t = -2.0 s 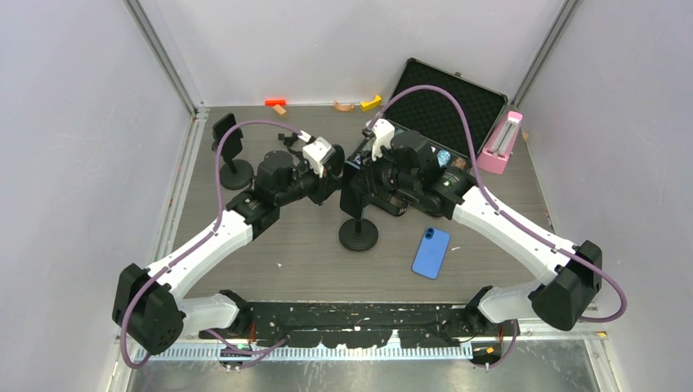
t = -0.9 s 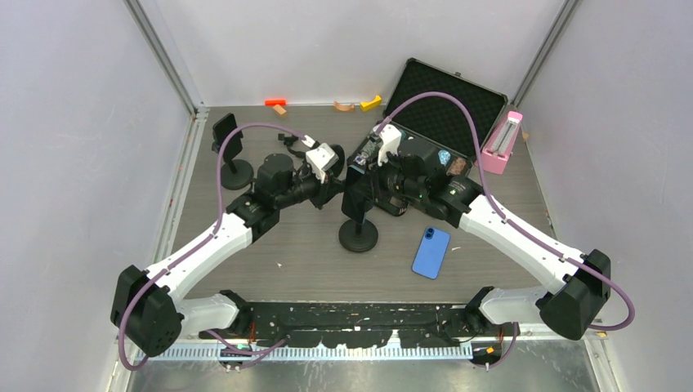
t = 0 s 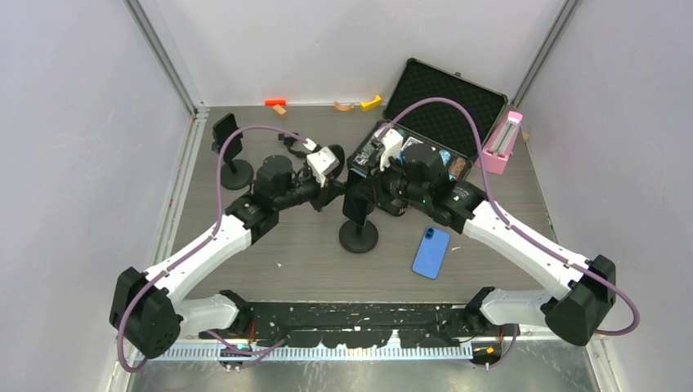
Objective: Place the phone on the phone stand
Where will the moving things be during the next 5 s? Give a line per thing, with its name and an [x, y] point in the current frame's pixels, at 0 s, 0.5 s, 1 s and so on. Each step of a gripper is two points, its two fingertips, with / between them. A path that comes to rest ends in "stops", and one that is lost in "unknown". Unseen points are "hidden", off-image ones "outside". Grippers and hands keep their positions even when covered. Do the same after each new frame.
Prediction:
black stand holding a dark phone: [358, 210] [358, 210] [358, 211] [359, 213] [365, 207] [371, 202] [372, 203] [372, 205] [372, 206] [373, 208] [361, 204]
left gripper: [346, 192]/[348, 185] [346, 192]/[348, 185] [346, 193]/[348, 186] [346, 195]/[348, 188] [345, 211]/[345, 203] [346, 223]/[342, 208] [350, 218]/[345, 192] [357, 214]/[353, 184] [361, 207]/[359, 181] [363, 205]/[364, 184] [354, 198]/[355, 182]
right gripper: [360, 175]/[367, 198] [360, 175]/[367, 198] [360, 178]/[367, 199] [360, 181]/[367, 202] [363, 178]/[371, 198] [368, 177]/[375, 196] [371, 182]/[380, 200] [375, 192]/[386, 210] [385, 203]/[400, 225] [389, 210]/[408, 228] [389, 215]/[411, 229]

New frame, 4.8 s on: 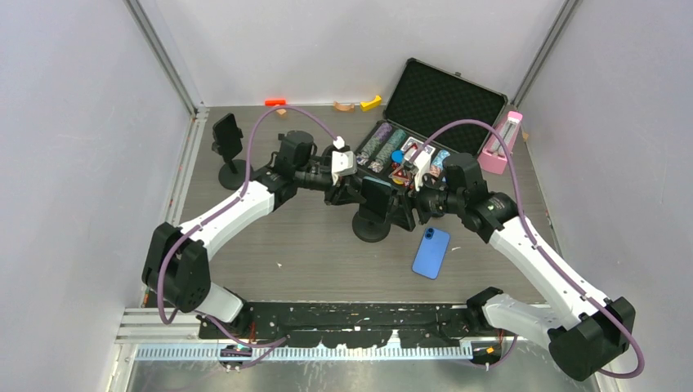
black stand holding a dark phone: [374, 209] [349, 199] [304, 181] [281, 156] [279, 151] stops
black clamp phone stand: [316, 156] [316, 156] [316, 156] [316, 156] [316, 156] [316, 156] [316, 156] [317, 155] [322, 145] [325, 132] [327, 119]
left gripper: [365, 201]/[366, 185] [343, 193]/[343, 178] [299, 178]/[297, 162] [271, 157]/[268, 142] [267, 152]/[262, 138] [273, 149]/[268, 133] [331, 157]/[346, 131] [334, 167]/[353, 144] [330, 162]/[347, 146] [327, 163]/[342, 151] [323, 167]/[338, 157]
right gripper: [389, 213]/[410, 230] [389, 216]/[412, 229] [389, 216]/[413, 228] [391, 214]/[414, 226] [395, 209]/[414, 224] [398, 205]/[414, 222] [399, 203]/[417, 219] [402, 200]/[418, 218] [403, 199]/[419, 218] [405, 197]/[421, 215] [409, 193]/[423, 212]

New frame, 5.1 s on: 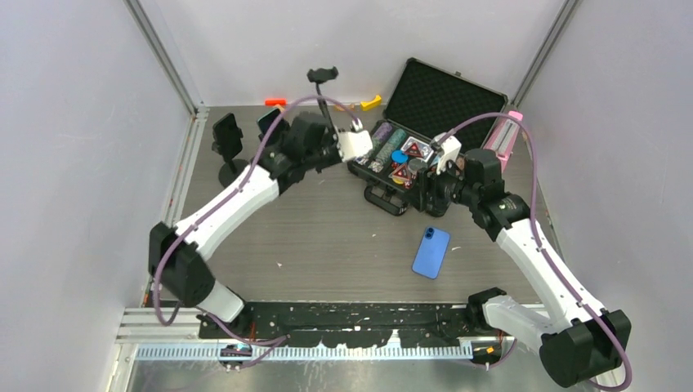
black clamp phone stand: [327, 117] [345, 190] [354, 187] [361, 198] [362, 198] [362, 200] [362, 201] [361, 201] [367, 204] [365, 214] [362, 224]
left gripper: [323, 168]/[338, 158] [343, 216]/[355, 216] [340, 214]/[351, 218] [346, 221]/[357, 224] [346, 221]/[357, 224] [347, 222]/[357, 225] [347, 223]/[358, 226] [346, 224]/[356, 227] [345, 223]/[362, 232] [332, 227]/[343, 213] [343, 239]/[327, 186]
right gripper: [409, 193]/[423, 211] [406, 165]/[421, 182] [392, 166]/[410, 181] [388, 166]/[404, 182] [383, 166]/[399, 180] [386, 166]/[401, 181] [385, 165]/[398, 177] [384, 165]/[395, 176] [386, 171]/[395, 180] [387, 179]/[397, 190] [387, 194]/[399, 206]

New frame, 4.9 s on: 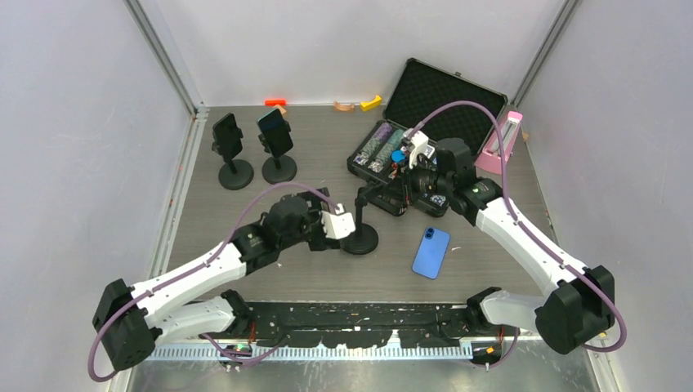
black clamp phone stand: [362, 222] [363, 229] [363, 234] [363, 237] [363, 237] [363, 237] [362, 236] [354, 222] [354, 220] [356, 228] [358, 239]
left gripper: [342, 245]/[327, 192] [346, 224]/[326, 171] [348, 213]/[327, 159] [345, 234]/[330, 185] [339, 237]/[325, 184] [348, 226]/[344, 194] [354, 217]/[352, 201] [348, 205]/[345, 194] [350, 204]/[347, 193] [355, 219]/[352, 202] [354, 236]/[353, 214]
right gripper: [386, 187]/[395, 199] [389, 209]/[409, 223] [405, 221]/[428, 237] [419, 220]/[434, 234] [417, 220]/[435, 243] [418, 222]/[439, 246] stops

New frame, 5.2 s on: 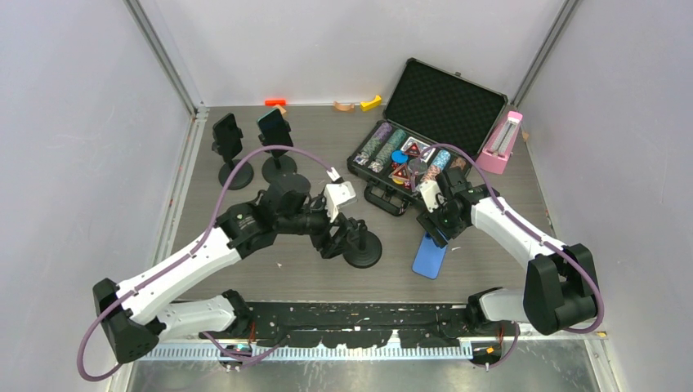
left gripper: [353, 240]/[352, 218] [347, 226]/[327, 184] [345, 223]/[326, 180] [344, 220]/[324, 177] [343, 217]/[323, 173] [342, 214]/[322, 170] [341, 211]/[321, 166] [340, 208]/[319, 162] [339, 205]/[318, 159] [338, 202]/[317, 155] [337, 198]/[316, 151]
right gripper: [418, 223]/[442, 247] [417, 224]/[437, 249] [418, 226]/[437, 248] [418, 228]/[437, 246] [419, 230]/[437, 245] [419, 232]/[437, 243] [420, 234]/[437, 242] [421, 236]/[437, 240] [421, 238]/[437, 239] stops

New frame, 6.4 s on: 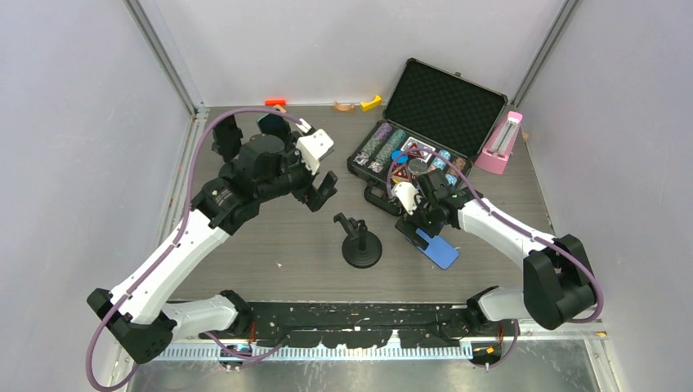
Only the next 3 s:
blue phone: [434, 247] [434, 248] [434, 249] [434, 247] [429, 240] [422, 232] [409, 220]
left gripper: [334, 189]/[312, 141] [335, 189]/[312, 141] [336, 189]/[312, 141] [336, 188]/[313, 141] [343, 185]/[324, 144] [360, 187]/[354, 155] [377, 188]/[375, 158]
right gripper: [424, 248]/[437, 232] [424, 251]/[437, 233] [423, 254]/[437, 235] [423, 252]/[437, 233] [422, 245]/[435, 227] [418, 240]/[432, 224] [409, 232]/[422, 216]

